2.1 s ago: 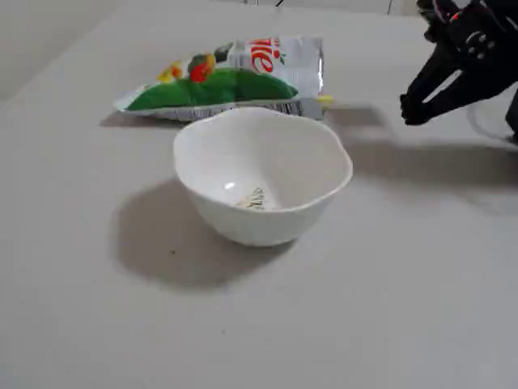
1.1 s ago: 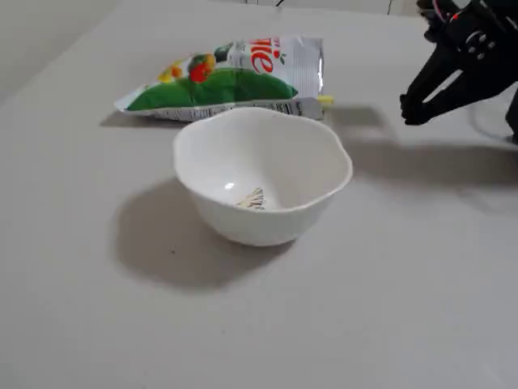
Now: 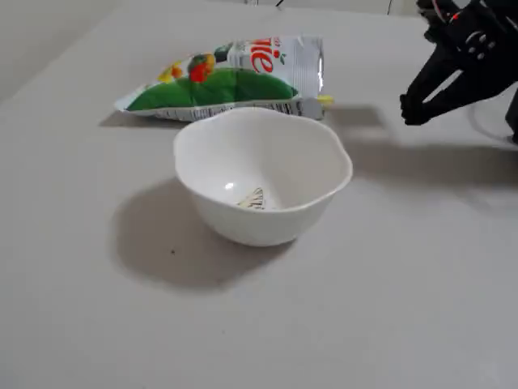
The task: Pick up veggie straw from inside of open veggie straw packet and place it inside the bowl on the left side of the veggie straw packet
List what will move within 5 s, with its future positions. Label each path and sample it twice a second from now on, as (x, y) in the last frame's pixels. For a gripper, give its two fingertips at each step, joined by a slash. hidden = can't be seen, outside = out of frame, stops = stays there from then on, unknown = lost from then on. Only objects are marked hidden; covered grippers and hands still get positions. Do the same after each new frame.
yellow veggie straw: (308, 92) (308, 92) (308, 92) (308, 92) (308, 92) (308, 92) (308, 92) (307, 91) (307, 91) (316, 77) (343, 48)
black gripper: (404, 111)/(409, 121) (396, 105)/(403, 116) (367, 94)/(384, 101) (338, 82)/(364, 86) (327, 81)/(351, 86) (320, 82)/(339, 89) (314, 83)/(329, 91) (312, 86)/(324, 95) (317, 94)/(324, 99) (322, 89)/(327, 92) (344, 61)/(350, 65)

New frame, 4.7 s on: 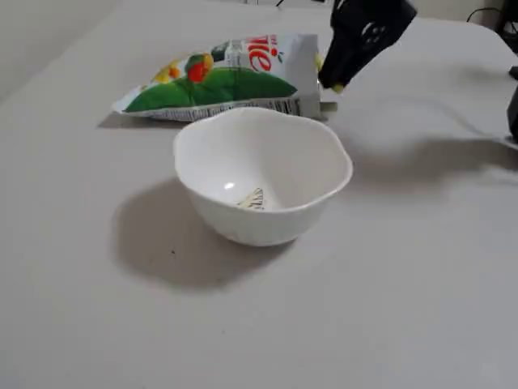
yellow veggie straw: (321, 68) (351, 41) (339, 56) (326, 70) (270, 164) (257, 203) stops
black gripper: (323, 82)/(329, 86) (353, 54)/(358, 58) (344, 72)/(351, 74) (336, 90)/(344, 89) (287, 148)/(312, 139) (312, 92)/(333, 85) outside outside (415, 97)/(420, 108) (411, 109)/(416, 119) (408, 117)/(414, 127)

